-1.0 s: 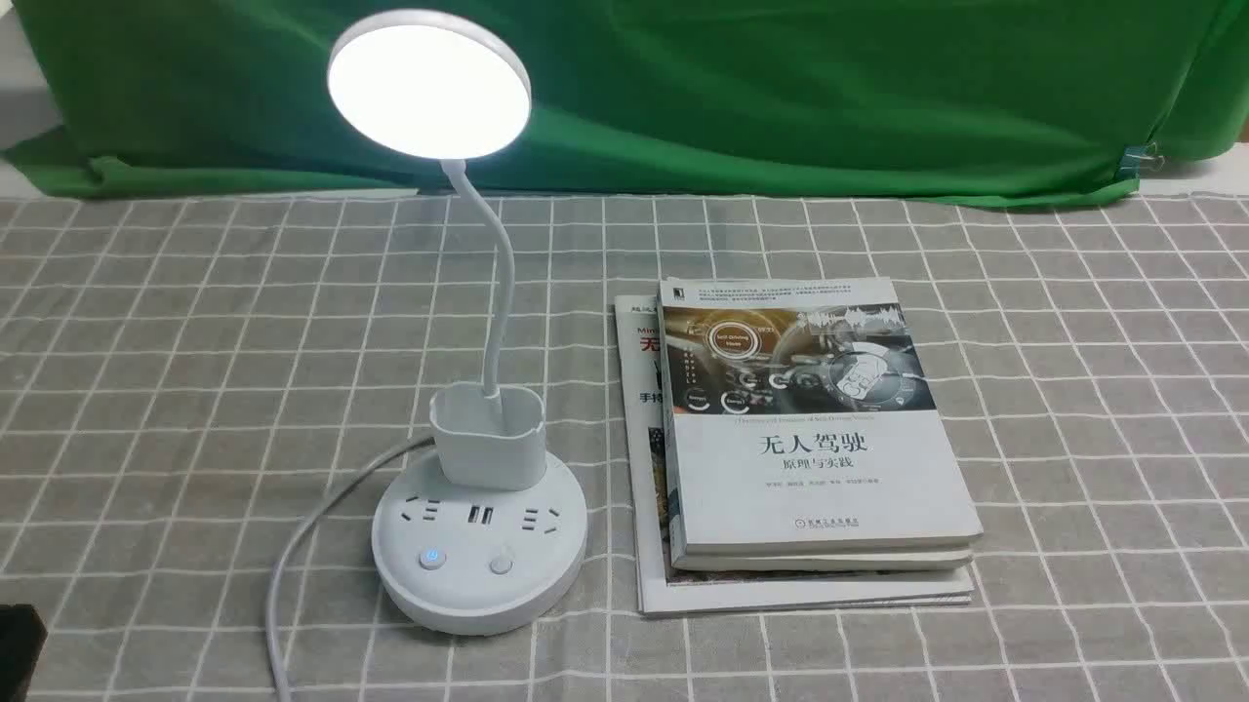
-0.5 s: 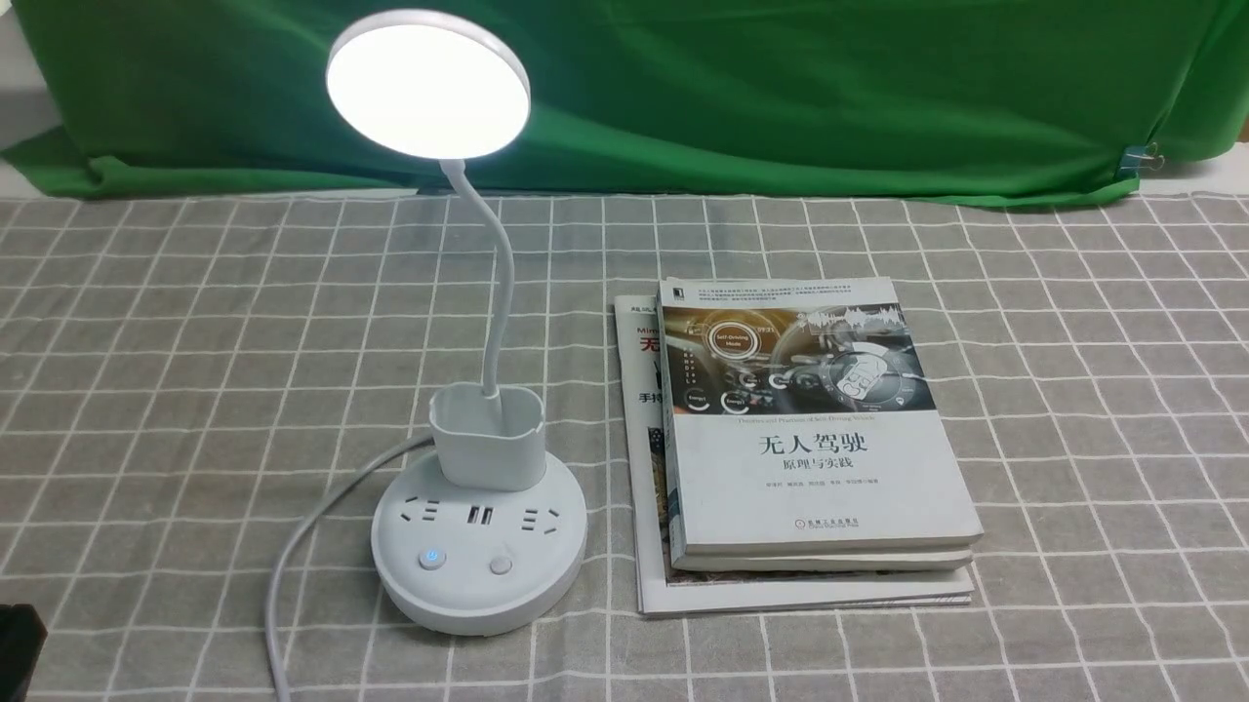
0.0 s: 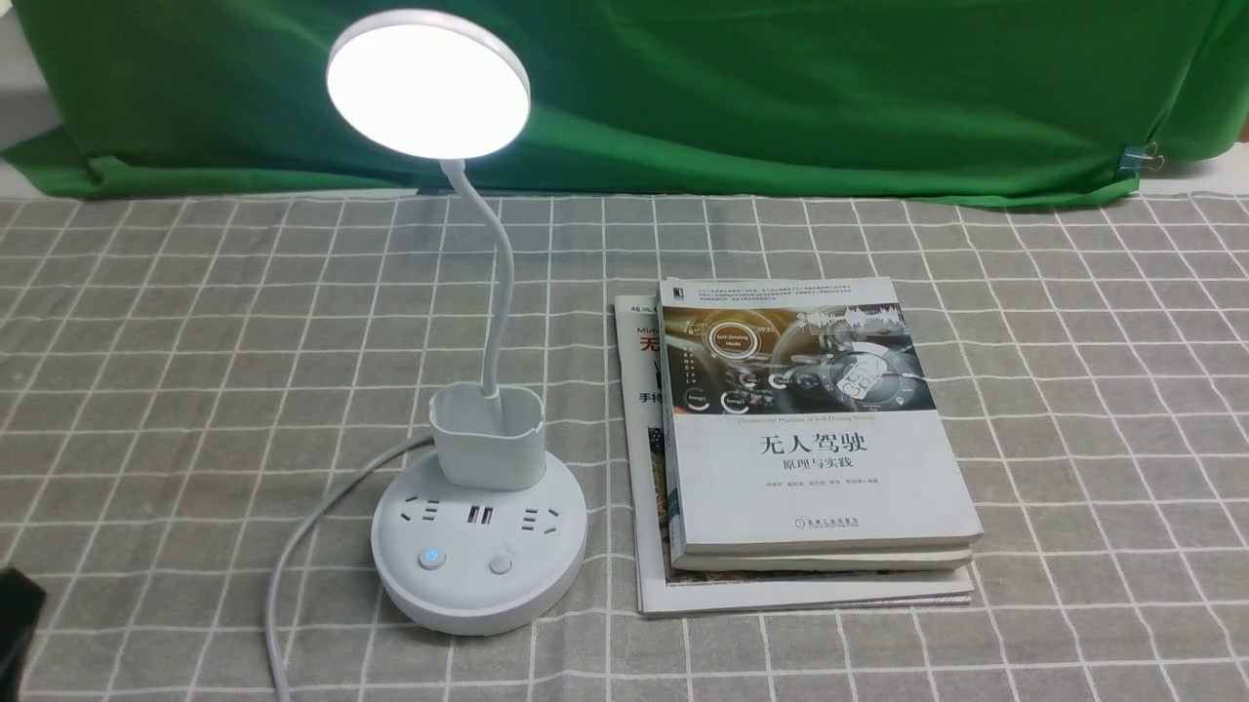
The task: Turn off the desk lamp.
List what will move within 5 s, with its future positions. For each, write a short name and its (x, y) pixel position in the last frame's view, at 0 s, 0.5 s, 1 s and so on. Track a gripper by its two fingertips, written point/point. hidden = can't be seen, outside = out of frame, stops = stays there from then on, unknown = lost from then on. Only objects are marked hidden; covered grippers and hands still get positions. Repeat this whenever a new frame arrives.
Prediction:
robot's left gripper: outside outside (78, 572)/(78, 572) (359, 579)/(359, 579) (519, 536)/(519, 536) (512, 565)/(512, 565) (509, 570)/(509, 570) (513, 543)/(513, 543) (516, 530)/(517, 530) (512, 559)/(512, 559) (486, 522)/(486, 522)

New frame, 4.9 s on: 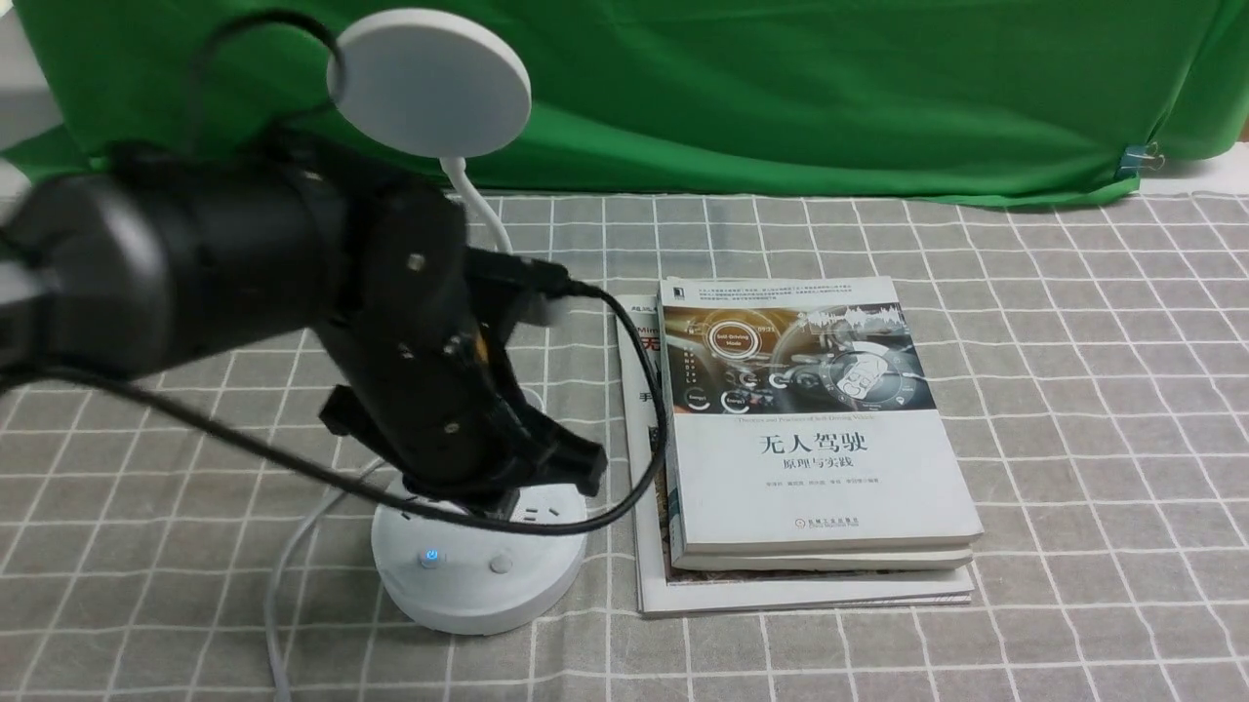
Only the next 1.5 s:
robot's left gripper: (504, 511)/(504, 511) (402, 552)/(402, 552) (320, 597)/(320, 597) (204, 525)/(204, 525)

